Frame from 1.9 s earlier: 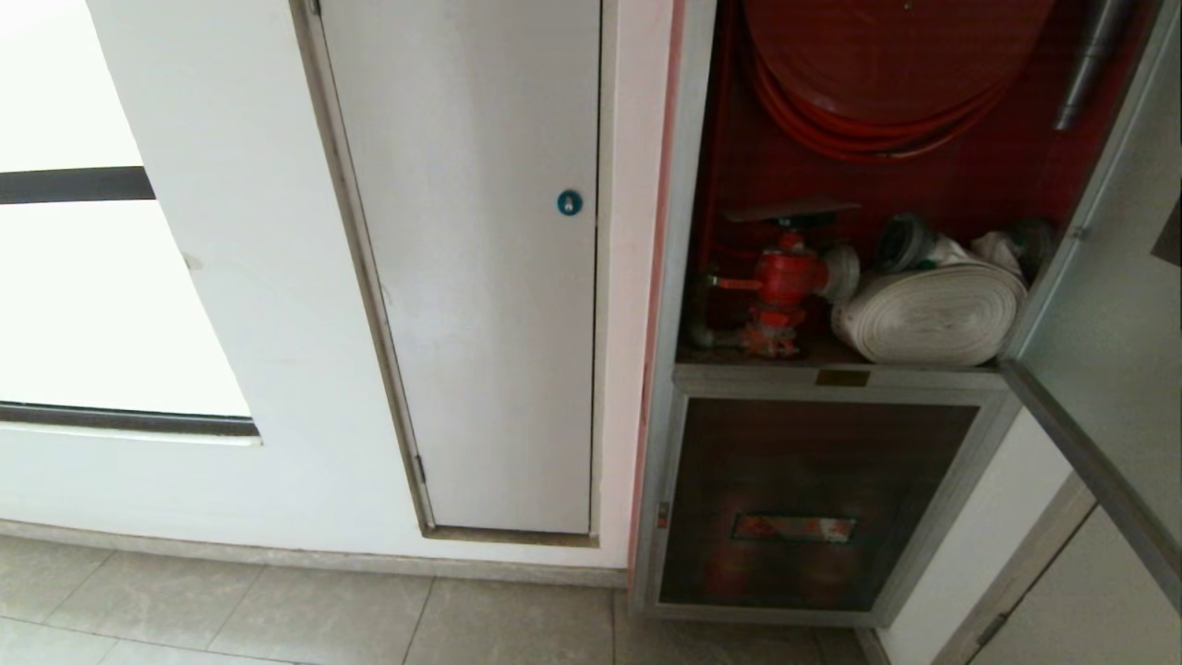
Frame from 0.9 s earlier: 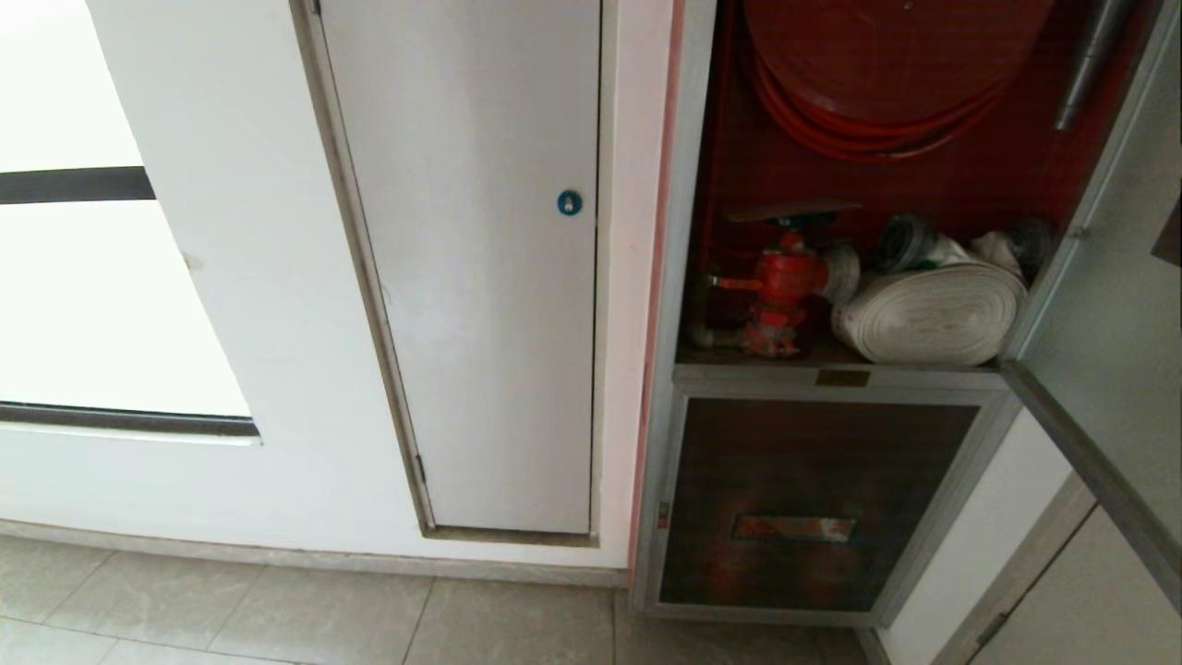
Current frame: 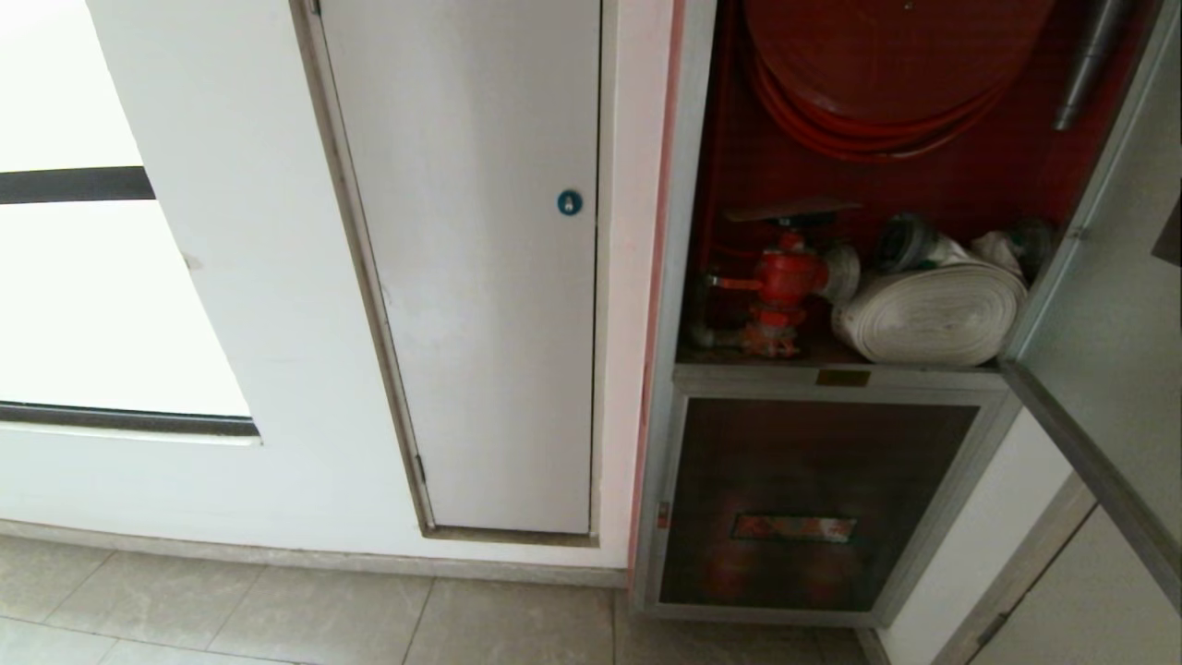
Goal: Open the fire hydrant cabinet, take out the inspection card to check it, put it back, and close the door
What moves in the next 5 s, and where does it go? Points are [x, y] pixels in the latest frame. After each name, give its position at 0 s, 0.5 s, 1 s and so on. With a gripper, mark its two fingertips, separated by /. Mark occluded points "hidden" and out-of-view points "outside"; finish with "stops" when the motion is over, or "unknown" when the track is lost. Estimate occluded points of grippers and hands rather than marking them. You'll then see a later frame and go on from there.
aluminium-framed glass cabinet door: [1121, 332] [1121, 332] [1121, 332] [1121, 332] [1121, 332] [1121, 332] [1121, 336] [1120, 345] [1117, 358] [1105, 350] [1081, 325]

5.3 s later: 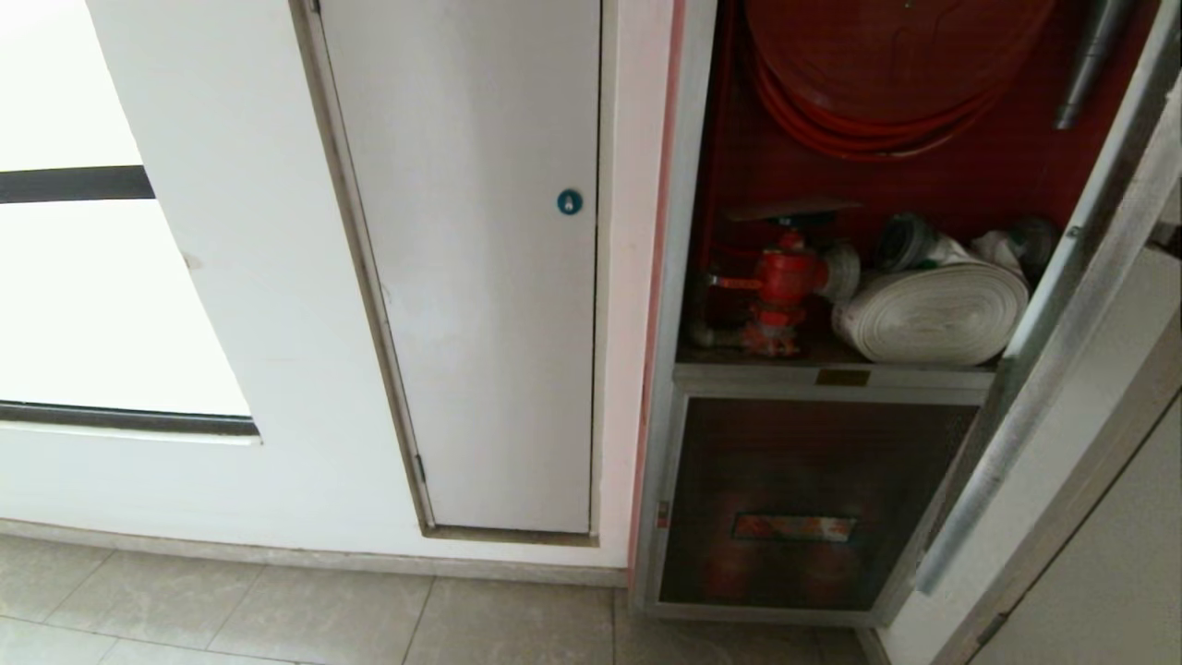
aluminium-framed glass cabinet door: [1060, 305] [970, 218] [931, 198] [920, 192] stops
black gripper with white tips: outside [922, 212]/[920, 222] [834, 210]/[832, 219] [817, 234]/[816, 242] [889, 249]/[887, 259] [1031, 253]/[1027, 266] outside outside outside outside outside

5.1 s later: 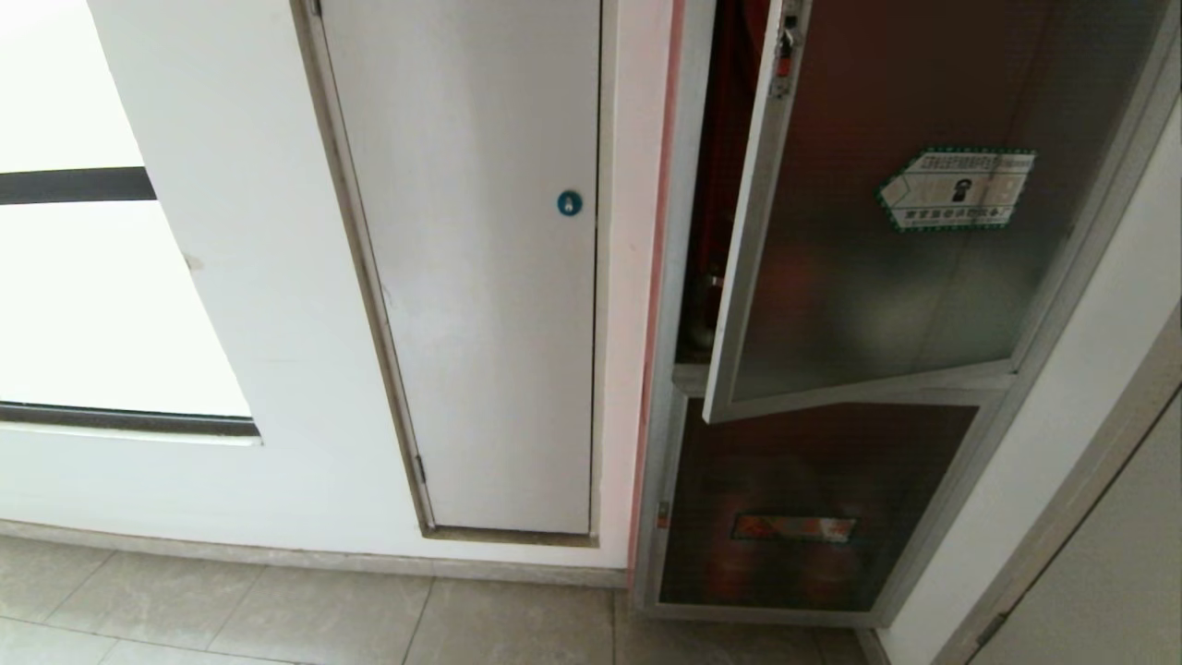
aluminium-framed glass cabinet door: [920, 192] [920, 192] [926, 195] [969, 216] [1013, 260] [1050, 344] [1088, 485] stops

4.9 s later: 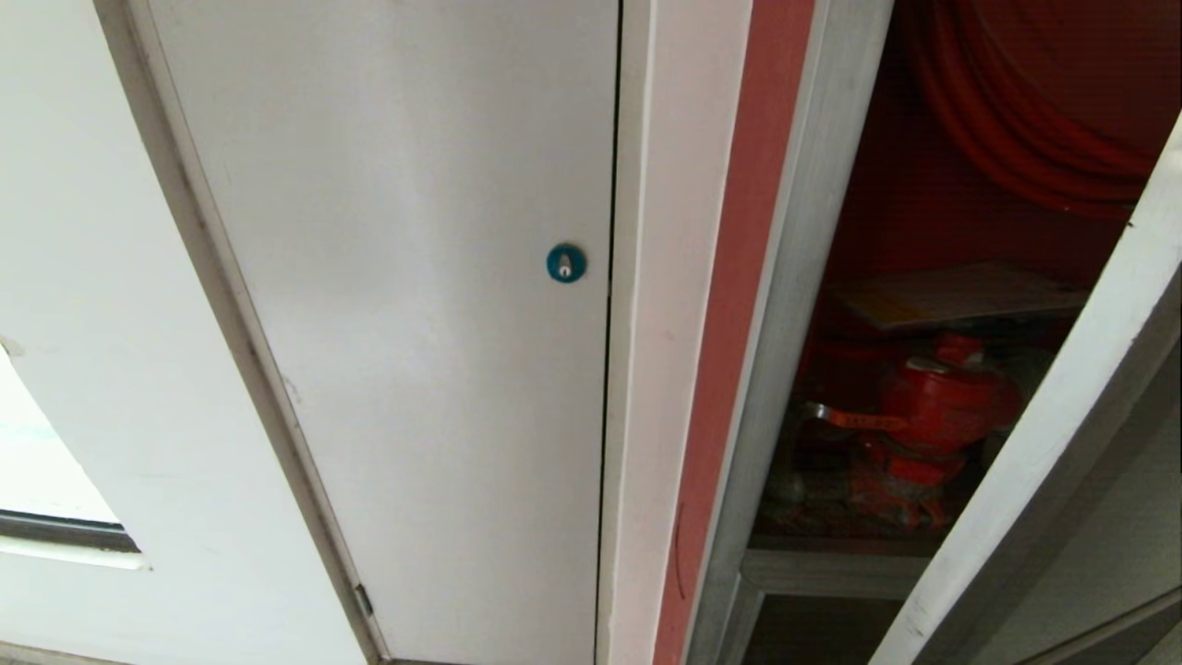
aluminium-framed glass cabinet door: [1090, 491] [1090, 491] [1090, 491] [1090, 491] [1090, 491] [1079, 457] [1046, 372] [1009, 307] [996, 303] stops
black gripper with white tips: outside outside outside outside outside [1130, 340]/[1127, 357] [1019, 280]/[1017, 294] [923, 227]/[921, 240] [892, 213]/[890, 226] [885, 211]/[883, 222] outside

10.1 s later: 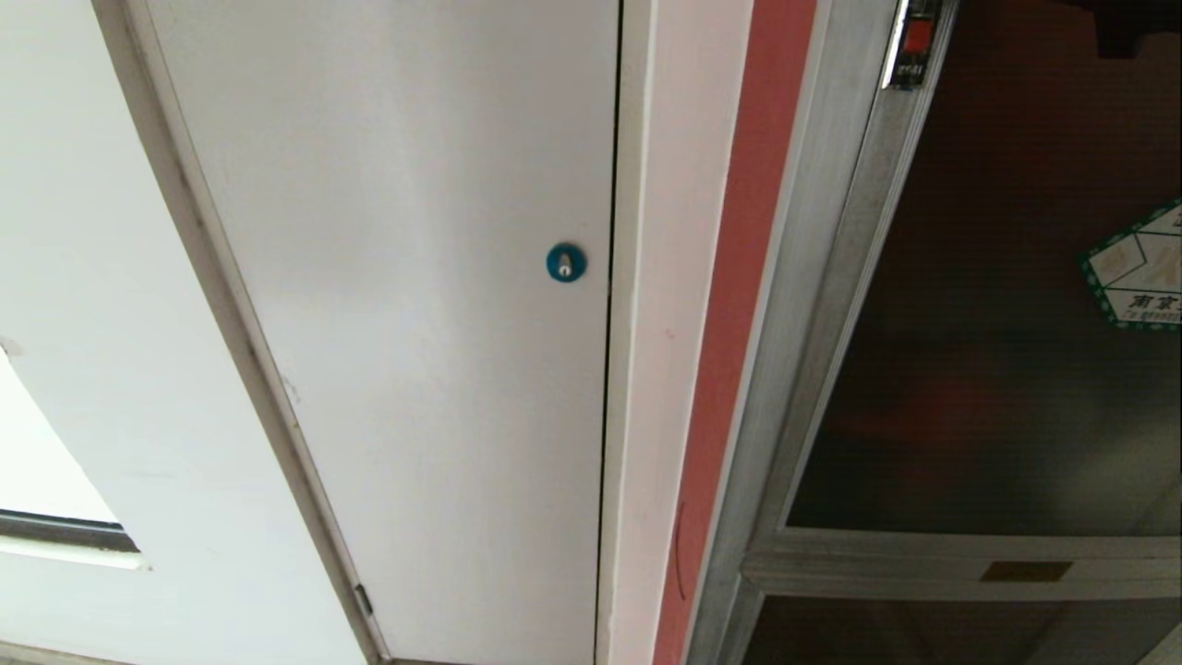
black gripper with white tips: outside [921, 0]/[919, 4] [912, 4]/[910, 15] [902, 15]/[900, 28] [894, 28]/[892, 43] [892, 30]/[890, 44] outside outside outside outside outside

